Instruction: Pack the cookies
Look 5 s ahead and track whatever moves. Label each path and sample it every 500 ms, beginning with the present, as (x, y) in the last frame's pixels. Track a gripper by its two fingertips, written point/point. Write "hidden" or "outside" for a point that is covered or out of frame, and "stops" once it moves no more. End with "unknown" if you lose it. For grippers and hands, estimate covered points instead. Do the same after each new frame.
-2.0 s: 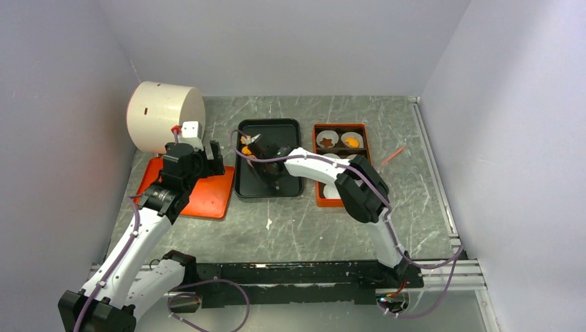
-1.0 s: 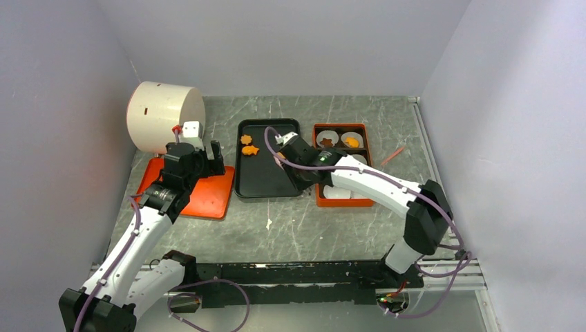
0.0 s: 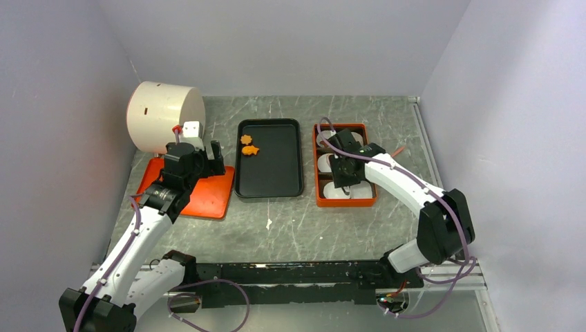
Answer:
pink-tipped tongs: (342, 176) (340, 178) (340, 178) (340, 178) (321, 171) (295, 168) (277, 169) (266, 168) (262, 163) (262, 162) (271, 167)
robot's right gripper: (338, 186)/(346, 184) (336, 187)/(344, 186) (335, 188)/(344, 187) (335, 188)/(344, 186) (322, 181)/(330, 178) (290, 182)/(297, 178) (278, 179)/(285, 174) (269, 177)/(277, 171) (268, 170)/(276, 163) (265, 169)/(271, 164) (274, 173)/(279, 169)

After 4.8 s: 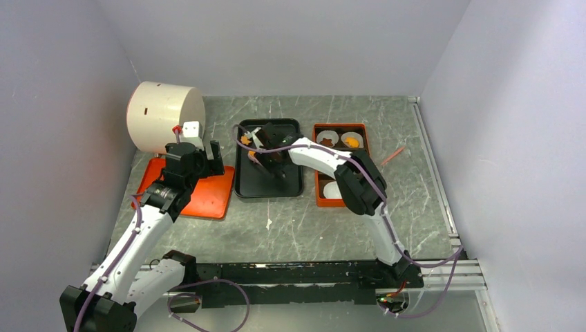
pink-tipped tongs: (267, 167) (279, 166) (300, 171) (336, 176) (358, 187) (366, 195) (366, 196) (365, 192) (355, 180) (321, 171) (287, 167)
fish-shaped orange cookie: (255, 153) (266, 152) (288, 153) hidden hidden hidden hidden hidden (361, 192) stops
robot's left gripper: (192, 159)/(220, 158) (192, 159)/(220, 158) (196, 159)/(224, 158) (205, 158)/(232, 160) (202, 158)/(229, 160) stops
robot's right gripper: (272, 174)/(277, 169) (282, 172)/(288, 168) (301, 179)/(308, 175) (332, 190)/(339, 188) (353, 197)/(362, 197) (362, 205)/(370, 206) (361, 207)/(369, 208) (360, 206)/(371, 207) (354, 193)/(363, 193) (316, 184)/(324, 182) (284, 178)/(291, 174)

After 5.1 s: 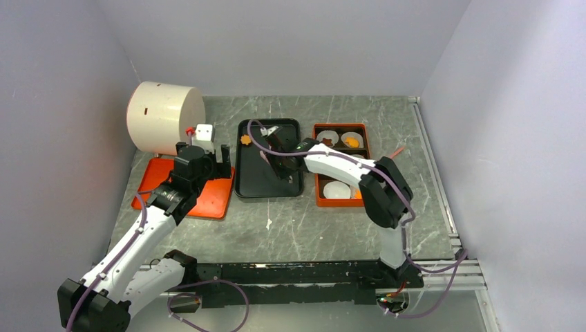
pink-tipped tongs: (278, 166) (259, 157) (261, 157) (257, 154) (257, 154) (259, 154) (263, 156) (277, 161) (295, 167) (317, 185) (340, 194)
flower-shaped orange cookie: (246, 139) (246, 139) (246, 139) (246, 139) (246, 139) (248, 139) (252, 141) (265, 147) (281, 152) (304, 170) hidden
robot's right gripper: (278, 176)/(285, 172) (263, 167)/(271, 162) (265, 166)/(273, 160) (260, 162)/(268, 156) (262, 161)/(269, 155) (265, 160)/(271, 155) (267, 162)/(273, 157) (278, 164)/(284, 159) (296, 176)/(303, 172) (321, 197)/(328, 193) (340, 206)/(348, 204)

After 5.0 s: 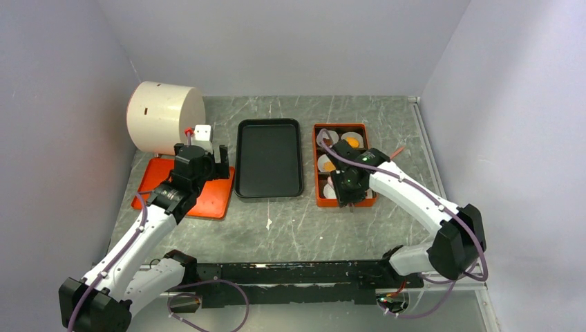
pink-tipped tongs: (342, 194) (346, 200) (346, 203) (344, 201) (323, 199) (297, 208) (287, 210) stops
robot's left gripper: (197, 160)/(225, 161) (197, 160)/(225, 161) (197, 160)/(225, 161) (197, 160)/(225, 161) (197, 159)/(225, 160) (196, 160)/(225, 160) (196, 161)/(224, 161) (195, 165)/(223, 163) (182, 187)/(208, 175) (183, 211)/(205, 194) (181, 223)/(195, 205)
robot's right gripper: (342, 205)/(350, 204) (346, 210)/(354, 209) (345, 214)/(354, 212) (344, 212)/(356, 210) (320, 207)/(330, 203) (295, 215)/(304, 209) (283, 218)/(294, 213) (277, 217)/(294, 212) (277, 214)/(299, 209) (288, 209)/(310, 202) (296, 208)/(318, 200)

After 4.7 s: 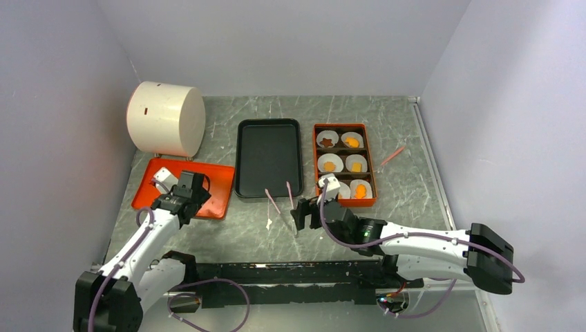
orange box lid: (185, 188) (185, 188) (185, 188) (186, 189) (187, 195) (186, 199) (188, 196) (198, 191) (204, 189) (203, 181) (226, 172)
robot's left gripper: (180, 216)/(199, 197) (180, 218)/(188, 204) (179, 215)/(184, 208) (180, 214)/(181, 214) (178, 221)/(178, 221) (174, 226)/(174, 226) (179, 223)/(179, 223) (186, 216)/(186, 216) (192, 214)/(193, 214) (200, 212)/(200, 212) (201, 194)/(208, 184)
robot's right gripper: (292, 210)/(314, 202) (299, 205)/(322, 198) (301, 204)/(324, 197) (300, 205)/(323, 197) (280, 212)/(302, 201) (255, 214)/(276, 205) (242, 212)/(262, 204) (231, 206)/(250, 201) (228, 198)/(242, 197) (236, 193)/(238, 193) (254, 180)/(256, 179)

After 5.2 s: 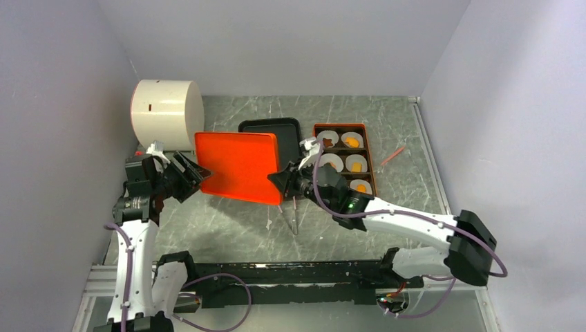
orange box lid: (239, 167) (258, 156) (276, 157) (262, 160) (256, 164) (253, 162) (253, 165) (252, 167) (249, 165) (250, 164) (261, 165)
robot's left gripper: (200, 185)/(212, 173) (203, 171)/(217, 161) (208, 163)/(220, 151) (213, 164)/(222, 148) (215, 159)/(222, 144) (225, 165)/(231, 153) (228, 157)/(230, 153) (229, 156)/(230, 153) (228, 147)/(229, 144) (233, 144)/(233, 142) (252, 148)/(252, 146)
robot's right gripper: (270, 174)/(273, 173) (291, 157)/(294, 155) (293, 152)/(296, 148) (275, 163)/(277, 159) (261, 184)/(262, 182) (253, 189)/(254, 187) (253, 199)/(253, 198) (257, 202)/(257, 196) (271, 214)/(274, 194) (288, 198)/(304, 170) (345, 140)/(372, 140)

